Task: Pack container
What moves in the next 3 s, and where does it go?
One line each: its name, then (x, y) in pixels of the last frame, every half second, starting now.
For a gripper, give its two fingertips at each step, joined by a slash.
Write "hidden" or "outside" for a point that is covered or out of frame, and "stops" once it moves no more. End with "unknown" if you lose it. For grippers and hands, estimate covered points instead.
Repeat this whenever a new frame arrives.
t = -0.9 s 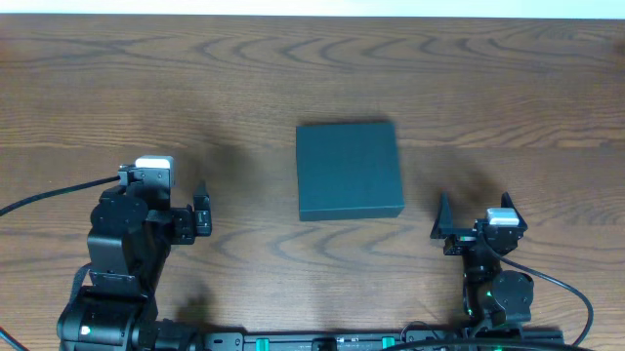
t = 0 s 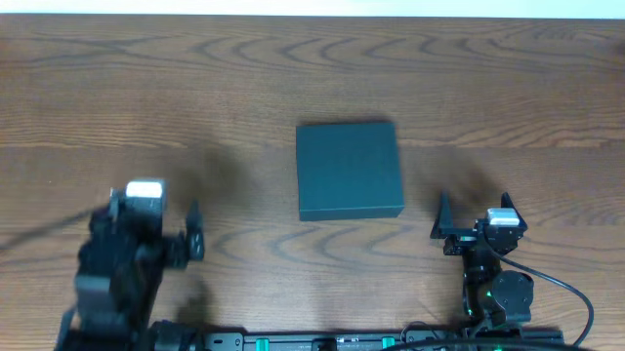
robot's left gripper: (132, 201)/(195, 207) (159, 211)/(215, 221) (165, 190)/(219, 197) (182, 191)/(233, 206) (189, 191)/(239, 209) stops

